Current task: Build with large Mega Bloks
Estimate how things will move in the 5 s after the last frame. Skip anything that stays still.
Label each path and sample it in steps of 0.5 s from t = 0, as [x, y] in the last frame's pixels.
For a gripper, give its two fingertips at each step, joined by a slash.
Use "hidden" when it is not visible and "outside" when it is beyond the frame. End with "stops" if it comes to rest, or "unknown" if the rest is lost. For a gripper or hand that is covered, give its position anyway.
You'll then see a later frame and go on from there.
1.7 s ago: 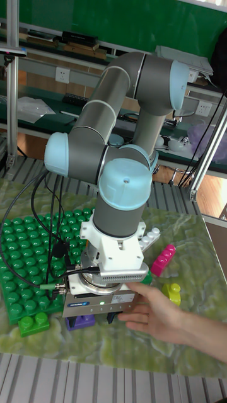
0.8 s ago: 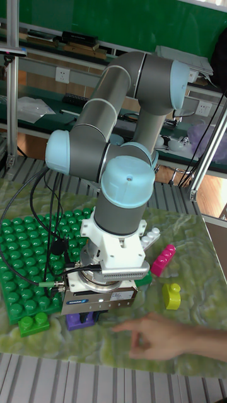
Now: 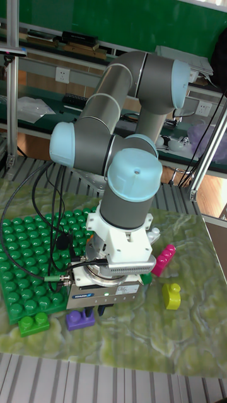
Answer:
black two-finger gripper: [88, 317]/[100, 316] [81, 319]/[101, 317] [74, 322]/[102, 318] [71, 323]/[101, 319] [69, 323]/[100, 319] [67, 324]/[98, 319] [66, 324]/[97, 320] [67, 325]/[97, 320] [67, 325]/[97, 321] stops

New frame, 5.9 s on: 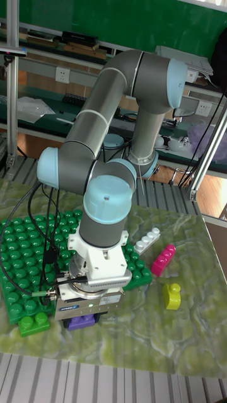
purple two-stud block: [81, 321] [80, 320] [80, 320] [82, 317] [90, 302] [98, 287] [104, 270] [106, 249] [105, 243] [106, 247] [106, 249]
black two-finger gripper: [66, 328]/[96, 323] [66, 327]/[96, 323] [66, 327]/[96, 323] [67, 324]/[97, 320] [76, 309]/[105, 305] [84, 294]/[113, 290] [89, 277]/[119, 273] [91, 255]/[120, 251] [90, 249]/[119, 245] [92, 254]/[120, 250] [92, 256]/[121, 252]

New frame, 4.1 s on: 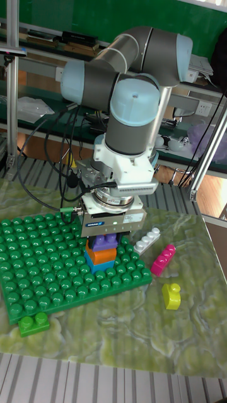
purple two-stud block: [105, 242] [106, 248] [106, 247] [105, 238] [104, 232] [103, 233] [102, 233] [101, 232] [99, 229] [100, 230] [102, 230]
black two-finger gripper: [90, 248]/[119, 244] [92, 255]/[121, 251] [92, 254]/[121, 250] [91, 244]/[119, 241] [90, 238]/[118, 235] [89, 239]/[117, 236] [88, 239]/[116, 236] [87, 239]/[115, 235] [85, 236]/[113, 233] [87, 236]/[114, 233] [89, 237]/[115, 233]

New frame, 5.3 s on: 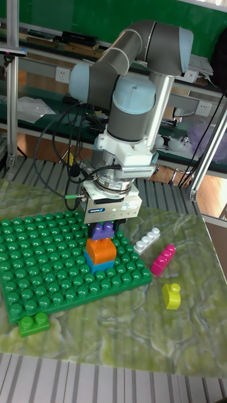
purple two-stud block: [103, 231] [103, 232] [103, 232] [103, 233] [103, 234] [103, 234] [103, 235] [103, 235] stops
black two-finger gripper: [90, 238]/[116, 234] [90, 238]/[116, 234] [90, 239]/[117, 235] [90, 240]/[116, 235] [90, 240]/[116, 236] [90, 241]/[116, 236] [90, 241]/[115, 237] [89, 242]/[115, 238] [90, 243]/[116, 238] stops

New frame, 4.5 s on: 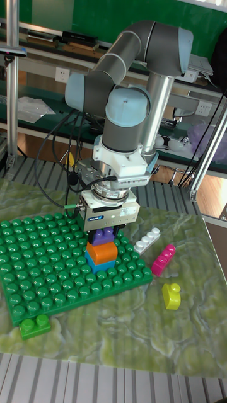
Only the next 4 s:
black two-finger gripper: [90, 243]/[116, 239] [90, 244]/[116, 239] [90, 244]/[116, 239] [90, 245]/[116, 240] [90, 244]/[117, 239] [89, 240]/[120, 235] [87, 237]/[122, 231] [84, 234]/[120, 232] [81, 233]/[117, 235]

